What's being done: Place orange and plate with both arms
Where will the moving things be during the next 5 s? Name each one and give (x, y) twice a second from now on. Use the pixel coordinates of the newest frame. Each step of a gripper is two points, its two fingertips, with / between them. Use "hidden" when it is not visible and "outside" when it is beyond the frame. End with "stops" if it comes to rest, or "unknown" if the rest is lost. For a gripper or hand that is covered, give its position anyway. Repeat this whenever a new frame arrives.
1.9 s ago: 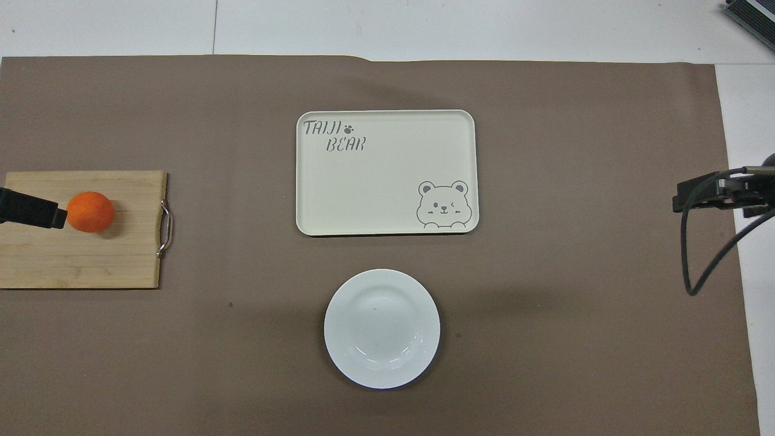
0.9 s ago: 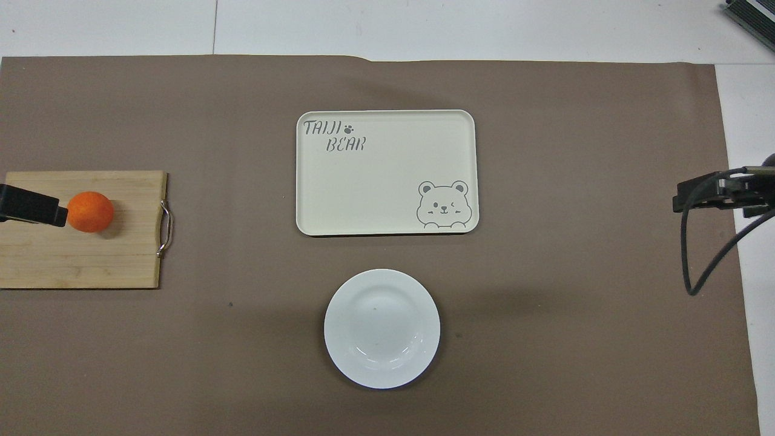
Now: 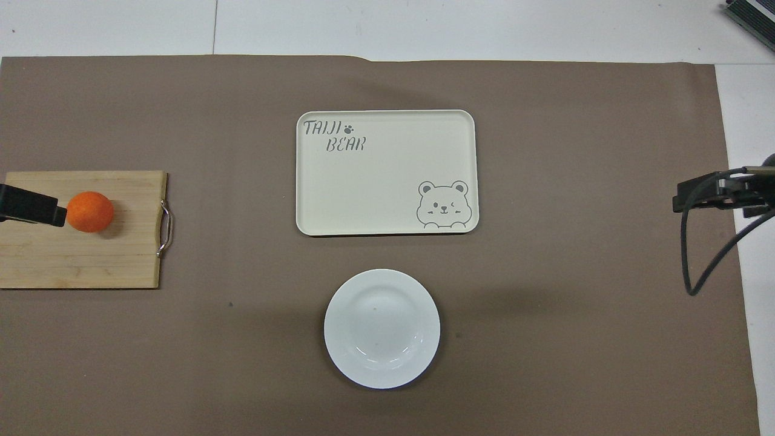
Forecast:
robot's left gripper: (55, 216)/outside (55, 216)/outside (55, 216)/outside (55, 216)/outside (55, 216)/outside (62, 217)/outside (36, 200)/outside (53, 185)/outside (90, 182)/(42, 173) (106, 201)/(63, 195) (107, 211)/(65, 208)

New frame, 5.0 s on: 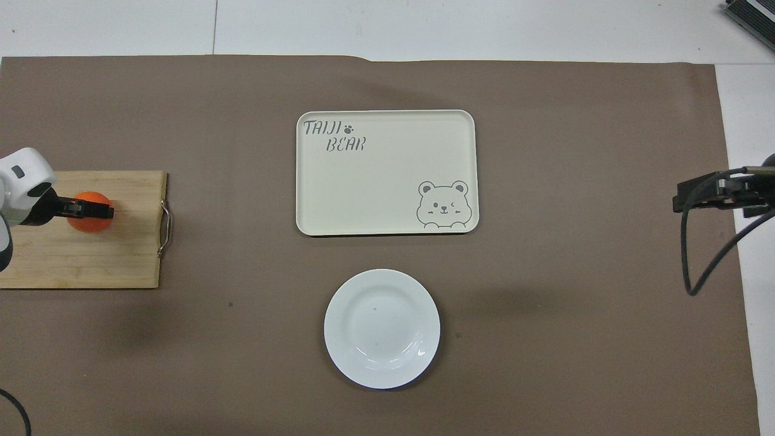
orange: (90, 212) (91, 211) (87, 202) (172, 208) (295, 253) hidden hidden (375, 320) stops
robot's left gripper: (107, 211)/(65, 208) (110, 213)/(75, 211) (106, 205)/(69, 202) (181, 210)/(143, 203) (315, 249)/(275, 242) (388, 318)/(351, 305) (393, 328)/(357, 317) (396, 323)/(353, 312) (366, 270)/(320, 260) (259, 205)/(209, 192) (143, 196)/(83, 179)
robot's right gripper: (744, 210)/(678, 204) (744, 210)/(678, 204) (744, 210)/(678, 204) (744, 210)/(678, 204) (744, 210)/(678, 204) (744, 210)/(678, 204) (744, 210)/(678, 204) (750, 211)/(684, 204) (739, 212)/(674, 207) (616, 255)/(564, 256) (528, 289)/(487, 287)

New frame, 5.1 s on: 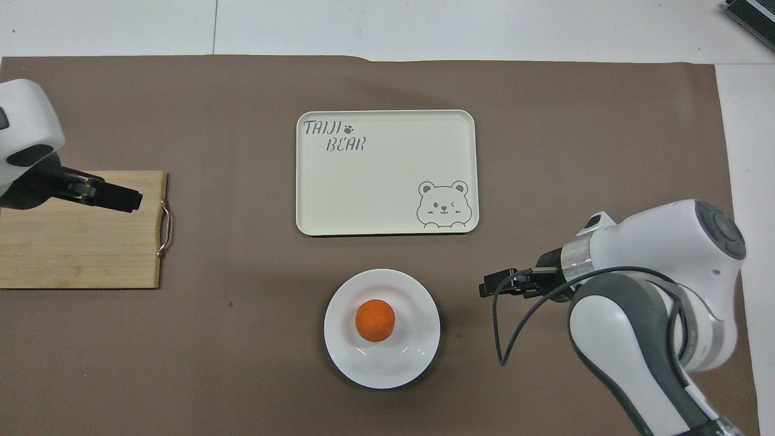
orange: (375, 320) (375, 320) (375, 320) (367, 321) (345, 316) (354, 294) (366, 266) (375, 205) (377, 162) (378, 156) (378, 156)
white round plate: (381, 328) (381, 328) (380, 328) (373, 328) (367, 329) (365, 322) (375, 292) (382, 232) (384, 189) (386, 181) (386, 180)
robot's left gripper: (132, 200)/(71, 183) (81, 203)/(15, 182) (74, 199)/(6, 179) (72, 204)/(4, 188) stops
robot's right gripper: (521, 293)/(482, 291) (481, 310)/(445, 306) (446, 323)/(414, 315) (427, 330)/(406, 323) (408, 338)/(396, 334) (397, 336)/(394, 335) (407, 302)/(405, 302) (419, 248)/(417, 247) (414, 200)/(411, 199) (431, 185)/(422, 179) (489, 158)/(459, 147)

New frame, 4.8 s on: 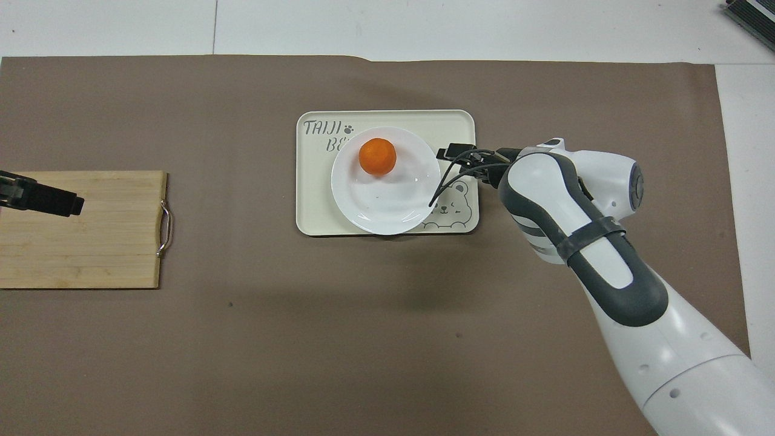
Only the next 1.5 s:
robot's right gripper: (459, 168)/(440, 155) (531, 146)/(496, 142) (649, 157)/(604, 162) (718, 180)/(660, 183)

